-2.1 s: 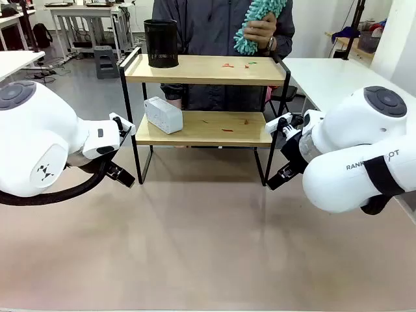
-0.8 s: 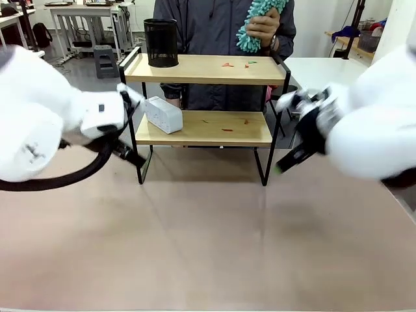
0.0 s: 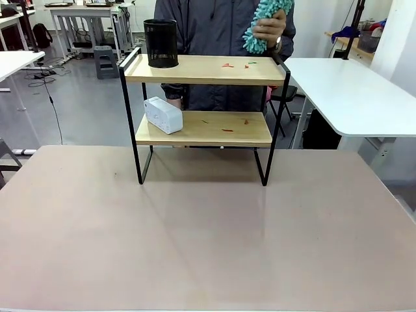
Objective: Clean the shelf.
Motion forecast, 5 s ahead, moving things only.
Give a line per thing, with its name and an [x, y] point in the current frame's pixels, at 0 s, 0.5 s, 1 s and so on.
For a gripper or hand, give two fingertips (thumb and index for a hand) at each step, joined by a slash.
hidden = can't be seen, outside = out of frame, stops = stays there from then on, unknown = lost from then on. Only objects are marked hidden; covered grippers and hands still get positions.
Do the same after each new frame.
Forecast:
teal microfiber duster: [273, 6] [328, 23] [337, 89] [333, 85] [329, 81] [326, 78] [325, 77] [326, 77] [327, 79] [370, 103] [400, 129]
hand on the right: [276, 12]/[257, 22] [300, 45]/[283, 49] [316, 68]/[300, 75] [315, 65]/[299, 72] [313, 62]/[298, 68] [312, 59]/[298, 65] [312, 58]/[298, 65] [314, 58]/[300, 65] [316, 62]/[302, 70] [290, 107]/[288, 117] [266, 130]/[269, 143]
robot's right gripper: outside outside outside outside [370, 102]/[367, 60] [346, 98]/[344, 58] [339, 85]/[340, 64] [336, 87]/[336, 71] [337, 83]/[337, 78] [410, 109]/[410, 103] outside

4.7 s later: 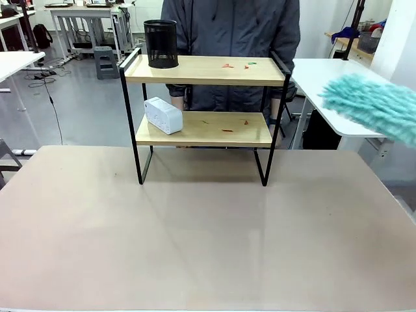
teal microfiber duster: [395, 117] [403, 138] [402, 131] [402, 131] [402, 131] [403, 42] [332, 31] [322, 31] [308, 31] [295, 41] [294, 53]
black mesh pen holder: [161, 44] [161, 44] [161, 44] [161, 44] [186, 14] [208, 16] [205, 19] [212, 16] [223, 13] [235, 10] [239, 10]
hand on the left: [187, 135]/[185, 148] [177, 135]/[176, 147] [203, 93]/[202, 104] [182, 33]/[132, 8] [202, 14]/[174, 3] [200, 9]/[207, 6] [195, 13]/[201, 10] [203, 11]/[209, 8] [216, 8]/[223, 5] [229, 4]/[237, 2] [233, 4]/[241, 1]
hand on the right: [272, 135]/[276, 147] [262, 127]/[265, 140] [259, 127]/[262, 140] [253, 126]/[255, 140] [254, 126]/[257, 140] [255, 126]/[257, 140] [255, 126]/[257, 140] [256, 127]/[258, 140] [259, 130]/[262, 142] [265, 134]/[268, 145] [268, 135]/[269, 146]
robot's right gripper: outside outside outside outside outside outside [362, 44]/[358, 42] [376, 45]/[371, 43] [324, 40]/[319, 39] [315, 51]/[310, 51] [313, 61]/[308, 61]

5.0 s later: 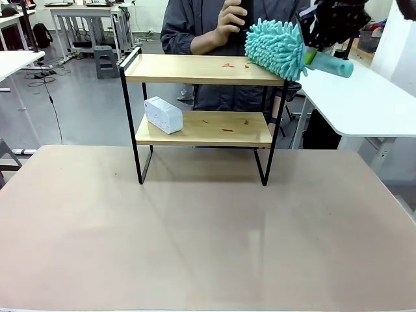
teal microfiber duster: [294, 53] [274, 59] [259, 76] [264, 83] [309, 43] [398, 109] [398, 112] [398, 114] [398, 114] [396, 136] [394, 163]
black mesh pen holder: [239, 10] [240, 11] [240, 12] [239, 13] [239, 13] [238, 13] [206, 28] [174, 44] stops
white box: [163, 115] [163, 115] [163, 115] [163, 115] [163, 115] [163, 115] [163, 115] [163, 115] [174, 102] [192, 61] [212, 13]
orange paper scrap: [228, 65] [215, 67] [181, 127] [155, 201] [152, 225] stops
small orange paper scrap: [246, 66] hidden hidden [199, 194] stops
green paper scrap: [251, 63] hidden [167, 171] [155, 202] [147, 223] stops
hand on the left: [233, 4]/[241, 1] [234, 5]/[242, 2] [233, 6]/[241, 3] [232, 6]/[240, 4] [232, 6]/[240, 5] [231, 7]/[239, 5] [207, 47]/[202, 48] [184, 86]/[166, 91] [181, 86]/[163, 101] [192, 53]/[188, 62] [205, 13]/[219, 10]
robot's right gripper: [313, 61]/[308, 61] [292, 69]/[288, 70] [289, 79]/[286, 80] [308, 89]/[308, 89] [357, 63]/[357, 60] outside outside outside outside outside outside

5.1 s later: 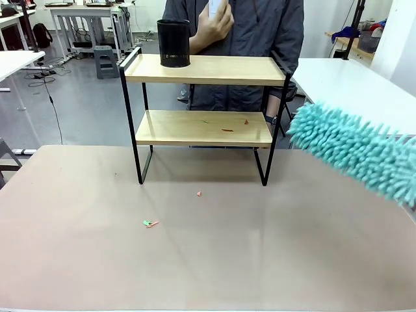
teal microfiber duster: [393, 168] [326, 151] [292, 156] [280, 139] [270, 121] [267, 123] [248, 133] [227, 144] [233, 164] [285, 160] [358, 151]
white box: [216, 3] [208, 5] [204, 10] [205, 5] [228, 5] [232, 5] [230, 5] stops
thin green paper scrap: [205, 122] [205, 122] [205, 122] [205, 122] [205, 122] [205, 122] hidden hidden [138, 200] stops
long red paper scrap: [228, 130] [228, 130] hidden [228, 130] [228, 130] [228, 130] hidden hidden [182, 190] stops
small red paper scrap: [246, 122] hidden hidden hidden [246, 122] [246, 122] [222, 127] hidden [153, 184] stops
hand on the left: [208, 5]/[226, 0] [200, 6]/[217, 1] [195, 13]/[213, 6] [197, 6]/[214, 1] [219, 5]/[237, 0] [224, 3]/[242, 0] [222, 4]/[240, 0] stops
hand on the right: [265, 135]/[266, 146] outside [259, 126]/[261, 140] [263, 127]/[265, 140] outside outside outside outside [269, 135]/[270, 146] stops
robot's right gripper: outside [364, 172]/[361, 173] [317, 175]/[313, 176] [300, 155]/[296, 155] [286, 134]/[281, 134] [279, 141]/[274, 140] [261, 153]/[257, 153] [241, 163]/[237, 163] [266, 173]/[265, 174] [324, 177]/[325, 177] outside

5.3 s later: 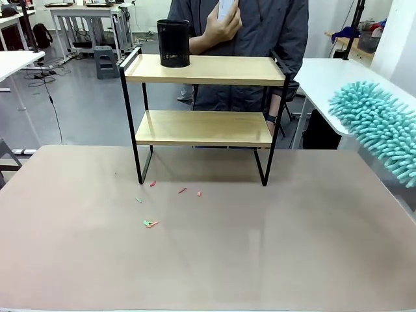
teal microfiber duster: [403, 146] [398, 149] [398, 149] [403, 134] [389, 153] [373, 184] [327, 191] [282, 171] [270, 159] stops
white box: [226, 5] [226, 5] [213, 54] [174, 106] [163, 114] stops
hand on the left: [218, 4]/[236, 0] [218, 4]/[236, 0] [197, 50]/[207, 64] [180, 100]/[162, 109] [184, 120]/[173, 131] [192, 131]/[188, 144] [195, 135]/[192, 147] [197, 135]/[195, 147] stops
hand on the right: [266, 134]/[267, 145] [266, 134]/[267, 145] [260, 123]/[261, 135] [244, 106]/[245, 116] [261, 122]/[262, 133] [270, 132]/[272, 144] stops
robot's left gripper: outside outside outside outside outside/[28, 118] [29, 109]/[56, 121] [100, 119]/[120, 123] [160, 137]/[173, 138] [162, 158]/[185, 161] [177, 175]/[188, 175] [183, 175]/[190, 174]
robot's right gripper: outside outside outside outside outside outside [400, 198]/[405, 200] [343, 168]/[346, 168] [324, 160]/[327, 160] stops

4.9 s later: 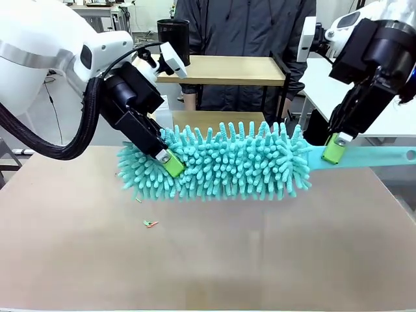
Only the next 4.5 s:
teal microfiber duster: [270, 160] [260, 163] [228, 146] [190, 118] hidden [24, 84] [29, 114] [29, 112] [37, 111] [71, 73]
hand on the left: [200, 135]/[197, 147] [200, 135]/[197, 147] [200, 135]/[197, 147] outside [198, 135]/[195, 147] [171, 127]/[168, 138] [72, 95]/[72, 101] [69, 94]/[72, 99] [76, 93]/[81, 99] [110, 77]/[113, 84]
robot's left gripper: [182, 175]/[191, 174] [184, 174]/[188, 173] [149, 171]/[154, 170] [1, 75]/[14, 77] outside outside/[1, 116] [3, 117]/[5, 124] [2, 115]/[4, 123] outside/[5, 137] [17, 107]/[26, 141]
robot's right gripper: [326, 162]/[329, 161] [323, 159]/[331, 156] [354, 129]/[361, 114] [398, 174]/[391, 147] [397, 170]/[392, 142] stops

